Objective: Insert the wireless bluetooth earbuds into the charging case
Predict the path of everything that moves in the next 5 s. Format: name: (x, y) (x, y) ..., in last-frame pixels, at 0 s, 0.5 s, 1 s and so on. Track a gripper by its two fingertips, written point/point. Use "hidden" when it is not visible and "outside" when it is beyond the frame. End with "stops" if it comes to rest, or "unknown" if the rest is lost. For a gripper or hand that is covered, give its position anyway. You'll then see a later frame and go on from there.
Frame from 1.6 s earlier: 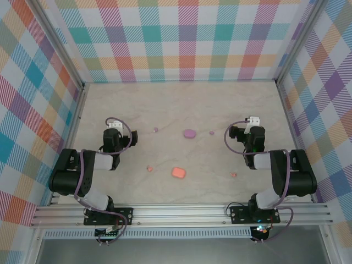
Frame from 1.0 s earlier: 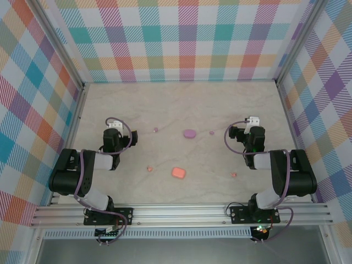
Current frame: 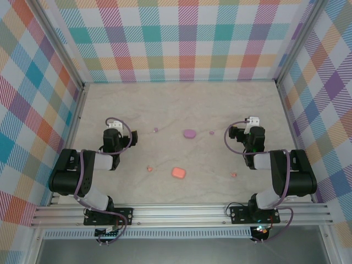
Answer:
orange charging case: (179, 173) (179, 173) (179, 173) (179, 173) (179, 173) (179, 172) (178, 171) (177, 169) (176, 165) (175, 159) (175, 157)
robot's left gripper: (114, 132)/(132, 131) (113, 131)/(132, 131) (117, 124)/(131, 121) (151, 157)/(165, 156) (143, 159)/(159, 157) (143, 159)/(158, 155) (141, 156)/(156, 153) (142, 157)/(156, 155) (152, 149)/(162, 152) (159, 154)/(166, 158) (164, 151)/(170, 154)
robot's right gripper: (234, 125)/(253, 126) (234, 126)/(253, 127) (212, 120)/(227, 120) (185, 174)/(195, 168) (180, 179)/(187, 167) (180, 180)/(185, 167) (179, 178)/(183, 169) (180, 175)/(182, 168) (179, 169)/(182, 162) (176, 161)/(180, 154) (176, 156)/(179, 149)

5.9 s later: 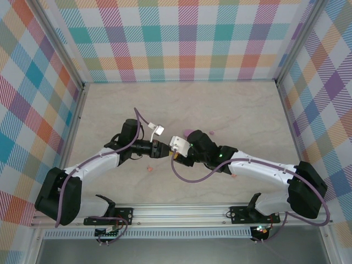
orange charging case: (175, 152) (173, 144) (168, 134) (168, 132) (169, 131) (170, 131) (169, 129) (169, 127) (170, 127) (169, 125) (154, 128)
robot's left gripper: (171, 150)/(173, 151) (170, 145)/(171, 146) (165, 135)/(166, 137) (165, 132)/(167, 135) (167, 133)/(168, 135) (168, 134)/(170, 137) (167, 130)/(168, 133) (167, 130)/(168, 133) (170, 130)/(172, 132) (169, 128)/(170, 131) (153, 131)/(156, 134)
robot's right gripper: (174, 155)/(177, 147) (177, 147)/(183, 137) (179, 131)/(183, 124) (174, 135)/(177, 129) (172, 128)/(176, 122) (175, 122)/(179, 120) (182, 130)/(187, 131) (178, 126)/(182, 131) (175, 126)/(179, 131) (175, 126)/(178, 131) (185, 132)/(190, 135)

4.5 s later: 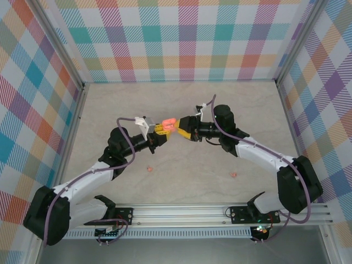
orange charging case: (169, 125) (154, 128) (136, 129) (125, 131) (123, 132) (124, 133) (124, 134) (124, 136) stops
robot's left gripper: (168, 128)/(170, 131) (153, 131)/(155, 134) (136, 133)/(139, 135) (125, 134)/(129, 135) (124, 136)/(127, 137) (124, 137)/(127, 137) (126, 137)/(129, 138) (122, 140)/(126, 140) stops
robot's right gripper: (175, 126)/(178, 131) (185, 132)/(189, 135) (162, 169)/(166, 167) (148, 169)/(153, 165) (145, 172)/(149, 167) (148, 168)/(151, 165) (163, 155)/(168, 152) (155, 163)/(158, 162) (149, 162)/(153, 161) stops

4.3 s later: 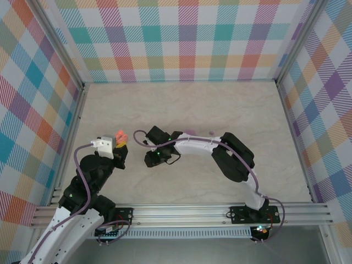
orange charging case: (122, 137) (122, 138) (123, 139) (124, 139) (143, 137) (161, 133) (170, 128) (172, 125) stops
orange earbud: hidden hidden hidden hidden hidden (184, 123) (180, 124) (174, 125) (172, 127) stops
robot's left gripper: (121, 141)/(125, 142) (122, 141)/(125, 142) (122, 142)/(125, 143) (124, 143)/(128, 144) (142, 139)/(145, 141) (162, 137)/(163, 139) (171, 129)/(173, 132) (174, 128)/(176, 131) stops
robot's right gripper: (148, 164)/(153, 162) (149, 164)/(154, 162) (149, 164)/(153, 162) (154, 163)/(156, 162) (171, 143)/(172, 142) (185, 124)/(186, 123) (181, 126)/(181, 125) (173, 122)/(174, 121) stops

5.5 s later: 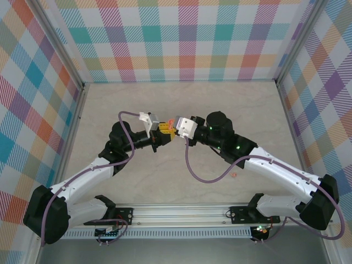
orange charging case: (172, 125) (172, 125) (173, 126) (173, 126) (171, 126) (169, 126) (166, 127) (164, 132) (164, 135) stops
orange earbud: (173, 128) (173, 128) (172, 128) (172, 128) (170, 128) (168, 129) (164, 130) (162, 134) (162, 138) stops
robot's left gripper: (174, 128)/(175, 131) (174, 127)/(175, 130) (174, 128)/(175, 131) (174, 129)/(175, 131) (172, 126)/(174, 129) (169, 128)/(171, 130) (164, 128)/(166, 131) (162, 136)/(164, 139) (162, 139)/(164, 142) stops
robot's right gripper: (173, 126)/(174, 123) (173, 127)/(174, 123) (173, 129)/(175, 124) (173, 132)/(176, 125) (174, 130)/(176, 124) (168, 130)/(168, 128) (170, 125)/(171, 122) (202, 116)/(209, 114) (232, 163)/(236, 166) (232, 172)/(237, 178) (233, 169)/(237, 174)

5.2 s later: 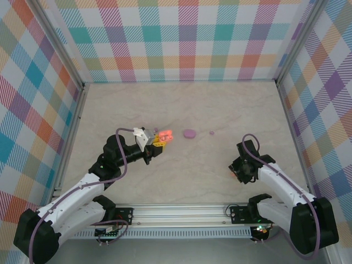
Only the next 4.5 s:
orange earbud: (234, 175) (234, 174) (234, 174) (233, 175) (228, 163) (216, 161) (203, 159) (193, 157) hidden hidden
robot's right gripper: (232, 169)/(237, 175) (231, 165)/(237, 171) (231, 168)/(237, 174) (230, 172)/(234, 176) (225, 162)/(228, 164) (196, 155)/(199, 154) (191, 155)/(197, 152) (195, 158)/(201, 159) (193, 158)/(198, 160) (193, 157)/(197, 158)

